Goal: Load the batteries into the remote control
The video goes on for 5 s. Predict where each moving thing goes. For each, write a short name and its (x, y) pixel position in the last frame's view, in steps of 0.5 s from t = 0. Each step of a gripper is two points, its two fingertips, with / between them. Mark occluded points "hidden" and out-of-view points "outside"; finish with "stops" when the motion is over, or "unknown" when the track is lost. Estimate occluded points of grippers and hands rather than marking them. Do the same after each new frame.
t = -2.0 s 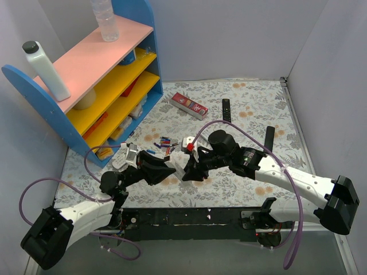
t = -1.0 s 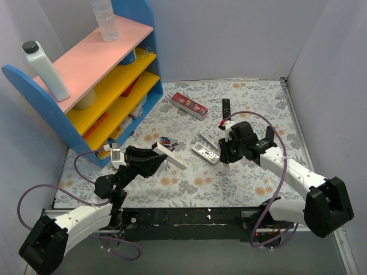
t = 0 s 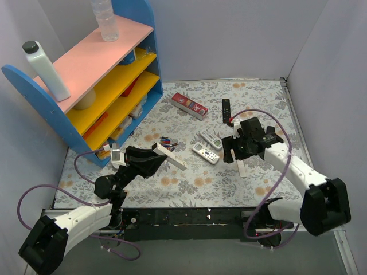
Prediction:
white remote control: (170, 156) (171, 158) (172, 160) (173, 163) (180, 154) (176, 153) (172, 157) (169, 159) (159, 158) (150, 161) (146, 163)
robot's left gripper: (164, 149)/(165, 154) (166, 150)/(167, 155) (168, 153)/(169, 157) (169, 155)/(170, 160) (166, 152)/(174, 160) (166, 155)/(176, 156) (165, 152)/(172, 152) (166, 152)/(168, 152) (153, 152)/(156, 151) (139, 155)/(142, 153) (137, 158)/(140, 156)
robot's right gripper: (224, 160)/(237, 155) (195, 164)/(200, 147) (180, 173)/(182, 156) (178, 172)/(178, 169) (184, 163)/(187, 158) (181, 164)/(185, 159) (179, 167)/(182, 162) (177, 168)/(180, 163) (171, 166)/(184, 150) (168, 143)/(178, 137) (166, 144)/(169, 143)

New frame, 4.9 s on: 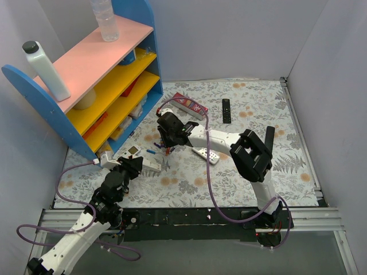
white remote control: (146, 163) (146, 163) (151, 163) (157, 162) (163, 161) (165, 160) (165, 160) (165, 160) (166, 160) (166, 160) (168, 161)
red and orange battery: (168, 151) (170, 152) hidden hidden (175, 162) (174, 163) (174, 165) (174, 166) (175, 166) (176, 167) (178, 167)
robot's left gripper: (137, 158)/(140, 156) (137, 159)/(140, 157) (138, 159)/(141, 157) (145, 157)/(148, 155) (158, 154)/(160, 154) (162, 153)/(163, 154) stops
robot's right gripper: (165, 143)/(169, 142) (168, 149)/(170, 148) (168, 153)/(169, 152) (180, 158)/(180, 158) (175, 159)/(175, 159) (173, 162)/(173, 162) (173, 166)/(173, 166) (174, 166)/(174, 166) (174, 167)/(175, 164) (174, 170)/(177, 164) (174, 176)/(181, 160)

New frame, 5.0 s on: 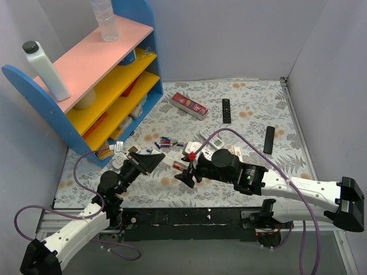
white remote control: (169, 161) (170, 163) (170, 164) (169, 164) (169, 164) (168, 165) (167, 167) (166, 169) (165, 169) (164, 168) (161, 170)
red and orange battery: (178, 167) (179, 170) (179, 171) (179, 171) (178, 171) (178, 172) (177, 174) (175, 176) (174, 176) (172, 175) (169, 177)
robot's left gripper: (163, 153)/(164, 153) (164, 155)/(165, 155) (165, 156)/(166, 156) (165, 157)/(166, 157) (164, 157)/(165, 157) (163, 158)/(164, 157) (163, 159)/(164, 158) (162, 161)/(163, 160) (162, 161)/(164, 161) (162, 160)/(164, 160) (158, 161)/(161, 160)
robot's right gripper: (174, 175)/(181, 159) (174, 161)/(177, 155) (174, 168)/(176, 163) (174, 168)/(175, 165) (174, 168)/(174, 166) (173, 168)/(173, 168) (173, 171)/(173, 171) (174, 175)/(174, 175) (173, 175)/(173, 175) (172, 174)/(172, 174) (169, 173)/(170, 172)

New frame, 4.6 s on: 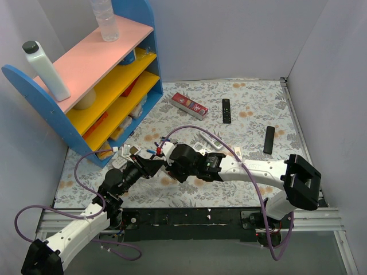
white remote control: (163, 168) (160, 171) (157, 173) (157, 173) (157, 173) (157, 172) (158, 169) (160, 166) (161, 163) (162, 162) (164, 161)
red and orange battery: (172, 175) (168, 177) (165, 179) (165, 179) (165, 179) (165, 179) (166, 175) (168, 172) (169, 168) (172, 168) (173, 168)
robot's left gripper: (162, 160)/(164, 160) (156, 163)/(158, 162) (151, 166)/(154, 165) (150, 165)/(153, 164) (150, 165)/(153, 164) (150, 165)/(153, 163) (150, 164)/(153, 162) (151, 160)/(153, 159) (153, 155)/(154, 154) (158, 154)/(159, 153) (159, 155)/(160, 154)
robot's right gripper: (171, 174)/(171, 174) (168, 169)/(169, 167) (168, 141)/(170, 137) (164, 139)/(165, 137) (164, 142)/(165, 140) (165, 144)/(166, 142) (165, 143)/(165, 143) (169, 139)/(169, 139) (176, 157)/(177, 157) (177, 166)/(177, 166) (176, 166)/(176, 166)

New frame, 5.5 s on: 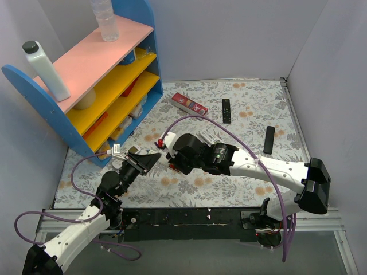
robot's right gripper: (175, 166)/(176, 164) (173, 166)/(175, 163) (172, 165)/(175, 160) (178, 160)/(181, 154) (186, 166)/(188, 163) (187, 168)/(188, 165) (184, 169)/(186, 166) (182, 170)/(183, 167) (181, 169)/(182, 167) (180, 168)/(181, 167) (178, 167)/(178, 166)

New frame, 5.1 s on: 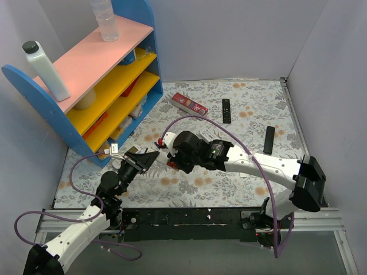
white remote control: (163, 159) (165, 162) (166, 163) (164, 160) (163, 160) (166, 163) (168, 165) (169, 164) (170, 164) (169, 167) (168, 170)
red and orange battery: (172, 166) (173, 168) (174, 169) (172, 166) (171, 166) (175, 169) (177, 172) (178, 171) (179, 171) (178, 174) (177, 177)
red and orange battery: (174, 164) (175, 166) (175, 167) (173, 164) (173, 164) (176, 167) (179, 170) (179, 169) (181, 169) hidden hidden
robot's left gripper: (158, 152)/(159, 151) (160, 154)/(162, 153) (163, 155)/(164, 155) (158, 151)/(160, 150) (157, 152)/(159, 151) (161, 156)/(163, 155) (163, 158)/(165, 157) (164, 156)/(165, 156) (166, 156)/(167, 157) (166, 162)/(167, 161) (165, 163)/(166, 161)
robot's right gripper: (177, 166)/(178, 165) (179, 168)/(179, 167) (180, 171)/(180, 171) (176, 164)/(176, 164) (176, 164)/(176, 164) (180, 165)/(182, 161) (177, 171)/(185, 158) (176, 172)/(179, 165) (177, 173)/(181, 163) (172, 168)/(181, 154) (169, 175)/(176, 160)

